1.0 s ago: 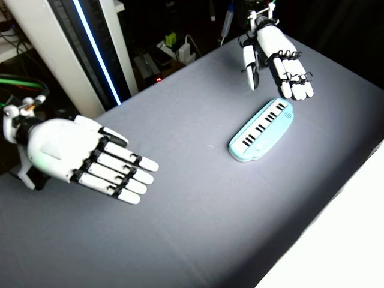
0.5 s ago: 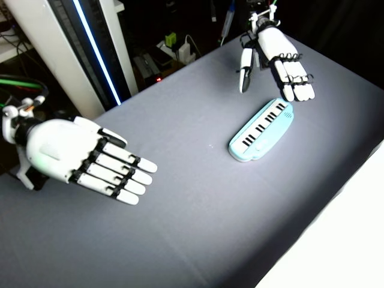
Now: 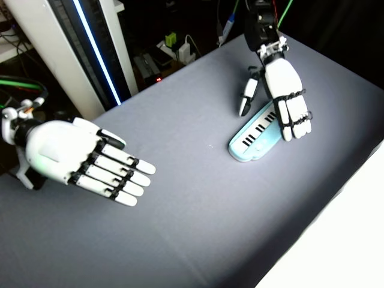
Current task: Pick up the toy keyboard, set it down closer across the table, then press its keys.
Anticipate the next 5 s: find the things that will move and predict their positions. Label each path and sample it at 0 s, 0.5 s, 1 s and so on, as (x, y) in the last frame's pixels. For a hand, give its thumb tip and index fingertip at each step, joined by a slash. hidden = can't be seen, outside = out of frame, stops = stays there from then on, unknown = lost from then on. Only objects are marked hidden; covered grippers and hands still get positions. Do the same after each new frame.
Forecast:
light blue toy keyboard: (262, 130) (262, 130) (253, 132) (242, 134) (220, 140) (206, 149) (177, 169) (172, 173) stops
left hand: (124, 146)/(154, 170) (125, 143)/(154, 170) (124, 141)/(153, 169) (123, 140)/(152, 167) (122, 135)/(150, 161) (122, 129)/(149, 157) (121, 126)/(150, 152) (119, 128)/(148, 153) (120, 128)/(150, 151) (137, 134)/(167, 155) (145, 139)/(177, 160)
right hand: (242, 115)/(288, 140) (241, 122)/(286, 149) (233, 124)/(274, 153) (223, 124)/(259, 155) (203, 128)/(231, 163) (192, 135)/(215, 172) (168, 148)/(182, 194) (162, 137)/(181, 185) (200, 113)/(229, 143) (233, 89)/(277, 98) (247, 79)/(296, 79)

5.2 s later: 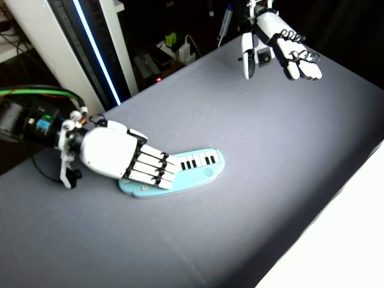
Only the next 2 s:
left hand: (146, 140)/(179, 163) (138, 134)/(170, 155) (130, 128)/(163, 144) (122, 121)/(157, 133) (114, 114)/(151, 122)
right hand: (248, 78)/(296, 78) (251, 75)/(301, 74) (254, 68)/(306, 64) (256, 61)/(312, 53) (258, 53)/(317, 43)

